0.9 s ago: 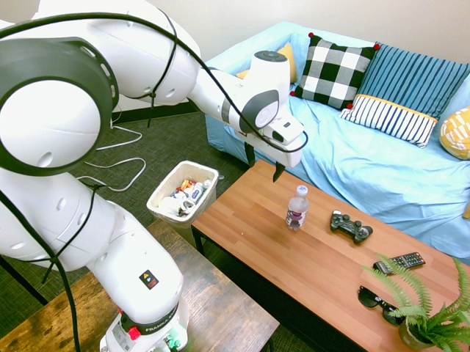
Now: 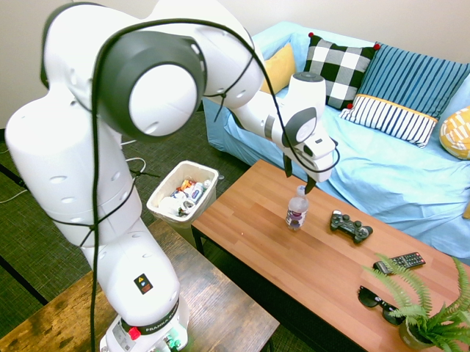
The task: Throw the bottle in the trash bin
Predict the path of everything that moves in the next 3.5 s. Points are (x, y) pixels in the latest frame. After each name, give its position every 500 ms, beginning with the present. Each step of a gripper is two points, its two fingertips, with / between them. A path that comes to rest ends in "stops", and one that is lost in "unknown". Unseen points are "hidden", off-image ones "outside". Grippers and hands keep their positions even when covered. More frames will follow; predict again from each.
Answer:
clear plastic bottle with purple label: (297, 209) (297, 209) (297, 209) (291, 193) (285, 176) (264, 152) (224, 144) (197, 141)
robot gripper: (288, 177)/(306, 194) (294, 185)/(310, 202) (293, 187)/(308, 202) (287, 171)/(299, 183) (280, 155)/(290, 164) (257, 130)/(266, 136) (212, 123)/(221, 127) (184, 122)/(192, 125)

